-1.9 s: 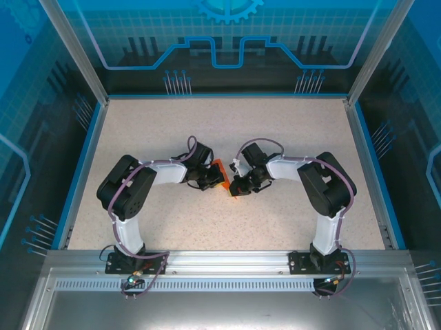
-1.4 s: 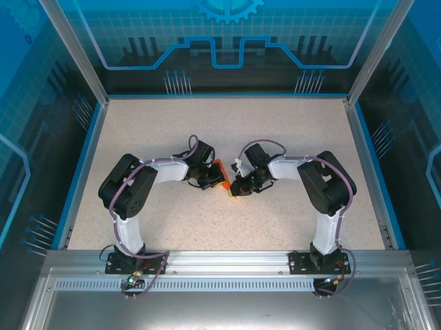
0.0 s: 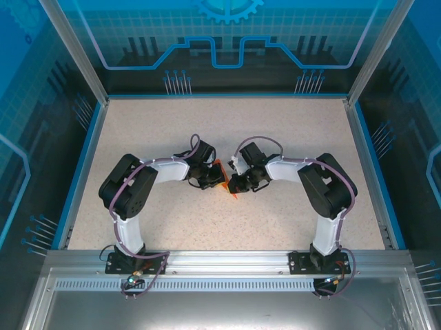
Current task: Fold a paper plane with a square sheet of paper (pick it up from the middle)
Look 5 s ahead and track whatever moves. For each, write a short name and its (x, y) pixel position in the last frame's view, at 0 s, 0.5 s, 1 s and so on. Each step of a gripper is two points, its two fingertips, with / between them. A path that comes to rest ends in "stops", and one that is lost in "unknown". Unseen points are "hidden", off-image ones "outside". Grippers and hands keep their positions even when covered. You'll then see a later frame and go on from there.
robot's left gripper: (223, 182)/(223, 182) (224, 184)/(225, 184) (228, 184)/(228, 184) (226, 183)/(226, 183) (220, 172)/(221, 172) (220, 175)/(220, 175) (214, 167)/(214, 167) (205, 159)/(206, 159) (214, 160)/(215, 159) (228, 181)/(228, 181) (224, 178)/(224, 178)

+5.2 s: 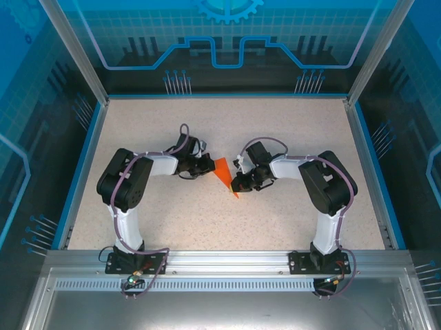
orange paper plane: (222, 172) (222, 172) (224, 173) (224, 173) (224, 174) (226, 173) (234, 169) (240, 167) (239, 174) stops
robot's left gripper: (214, 168)/(214, 168) (196, 158)/(197, 157) (188, 156)/(204, 150) (211, 171)/(230, 165) (216, 178)/(231, 173) (215, 183)/(223, 180) (222, 173)/(222, 173) (237, 170)/(237, 170) (236, 177)/(236, 177) stops
robot's right gripper: (233, 192)/(233, 192) (233, 191)/(233, 191) (231, 171)/(244, 172) (255, 163)/(275, 167) (259, 163)/(278, 167) (257, 166)/(276, 170) (257, 165)/(273, 169) (255, 161)/(265, 163) (242, 170)/(250, 172) (236, 174)/(244, 175) (236, 174)/(245, 175)

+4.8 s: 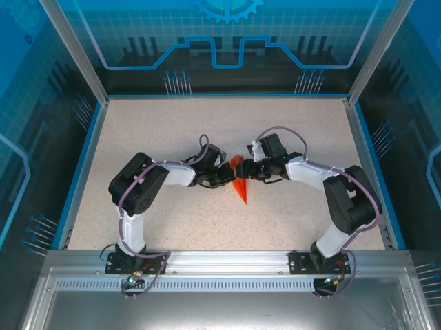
orange paper plane: (238, 177) (240, 177) (240, 177) (240, 177) (240, 177) (239, 175) (243, 174) (241, 174) (238, 170) (228, 155) (227, 155)
robot's left gripper: (235, 179)/(235, 179) (235, 179)/(235, 179) (234, 179)/(235, 179) (234, 179)/(235, 179) (234, 179)/(235, 179) (227, 177)/(231, 175) (194, 170)/(212, 162) (182, 175)/(203, 165) (180, 176)/(202, 167) (176, 179)/(198, 169) (176, 179)/(198, 169)
robot's right gripper: (236, 174)/(244, 175) (238, 177)/(248, 178) (237, 182)/(248, 183) (236, 187)/(245, 187) (237, 186)/(244, 186) (242, 184)/(243, 184) (246, 181)/(247, 181) (243, 184)/(246, 183) (243, 182)/(244, 182) (231, 161)/(232, 161) (228, 164)/(232, 163)

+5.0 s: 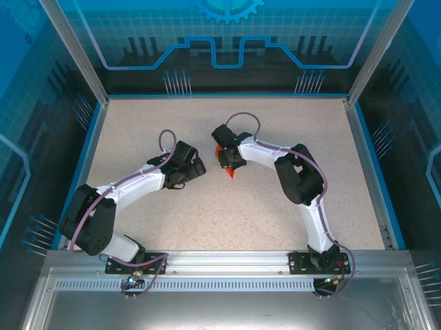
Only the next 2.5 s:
robot's left gripper: (176, 179)/(198, 169) (171, 180)/(193, 170) (138, 158)/(162, 147) (120, 172)/(144, 163) (132, 159)/(156, 154) (144, 157)/(167, 156)
robot's right gripper: (228, 164)/(232, 163) (224, 157)/(235, 157) (268, 125)/(295, 129) (302, 155)/(327, 158) (290, 154)/(313, 153) (283, 156)/(306, 152)

